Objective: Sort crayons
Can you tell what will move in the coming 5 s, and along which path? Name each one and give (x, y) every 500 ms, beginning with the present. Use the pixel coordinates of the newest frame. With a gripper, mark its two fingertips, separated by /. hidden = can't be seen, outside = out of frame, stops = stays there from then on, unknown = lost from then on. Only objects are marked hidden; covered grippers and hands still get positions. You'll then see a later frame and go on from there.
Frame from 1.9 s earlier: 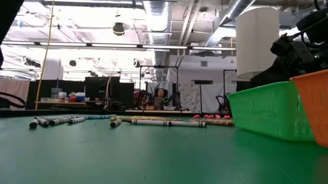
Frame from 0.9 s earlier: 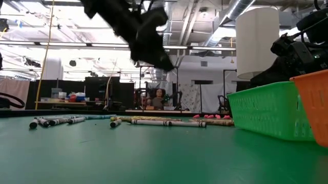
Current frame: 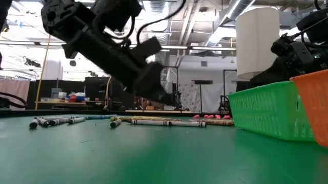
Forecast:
brown crayon: (169, 120) (169, 120) (169, 120) (171, 120) (199, 84) (245, 19) hidden hidden hidden hidden hidden
robot's left gripper: (169, 104)/(172, 105) (162, 115)/(165, 117) (159, 123)/(161, 124) (160, 123)/(160, 123) (195, 87)/(195, 86) outside outside outside outside outside outside

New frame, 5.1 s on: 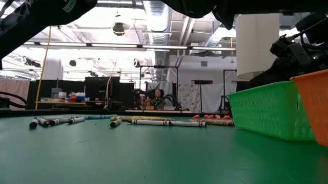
brown crayon: (157, 119) (157, 119) (157, 119) (157, 119) (157, 119) (157, 119) (157, 119) (157, 119) (158, 119) (167, 111) (207, 59)
robot's left gripper: outside outside outside (280, 3)/outside (187, 25)/(186, 19) (165, 75)/(168, 75) (149, 99)/(152, 100) (151, 117)/(154, 121) (145, 130)/(145, 131) (158, 117)/(159, 117) (205, 57)/(205, 57)
robot's right gripper: (251, 84)/(251, 85) (251, 84)/(251, 85) (251, 84)/(251, 85) (251, 84)/(251, 86) (252, 87)/(251, 88) (252, 91)/(252, 92) stops

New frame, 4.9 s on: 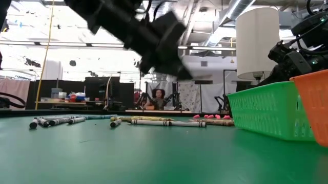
brown crayon: (197, 78) (239, 4) hidden hidden hidden hidden hidden hidden hidden hidden hidden
robot's left gripper: (193, 75)/(194, 75) outside outside outside outside outside outside outside outside (184, 80)/(191, 78) (196, 104)/(204, 103)

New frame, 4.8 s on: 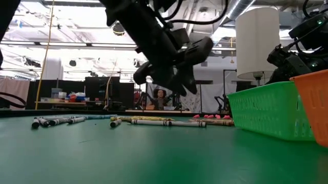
brown crayon: (198, 121) (198, 121) (198, 121) (197, 121) (198, 107) (235, 53) (274, 8) hidden hidden hidden hidden
robot's left gripper: (190, 93)/(198, 92) (190, 110)/(198, 111) (194, 125)/(204, 125) (197, 126)/(197, 126) (196, 106)/(196, 106) (254, 44)/(254, 44) outside outside outside outside outside

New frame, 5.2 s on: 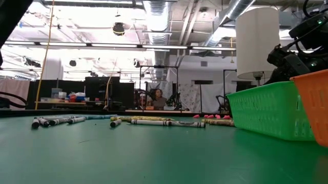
robot's left gripper: outside outside outside outside outside outside outside outside (217, 73)/(216, 71) (222, 88)/(222, 89) (220, 106)/(218, 107)

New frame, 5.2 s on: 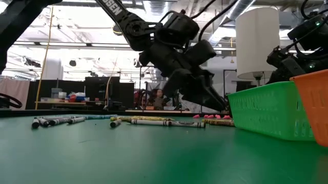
brown crayon: (222, 123) (222, 123) (224, 123) (221, 107) (217, 91) (215, 78) hidden hidden hidden hidden hidden
robot's left gripper: (225, 108)/(223, 110) (225, 124)/(222, 126) (212, 137)/(211, 138) (212, 127)/(212, 127) (206, 106)/(206, 106) (225, 67)/(226, 67) (267, 2)/(267, 1) outside outside outside outside

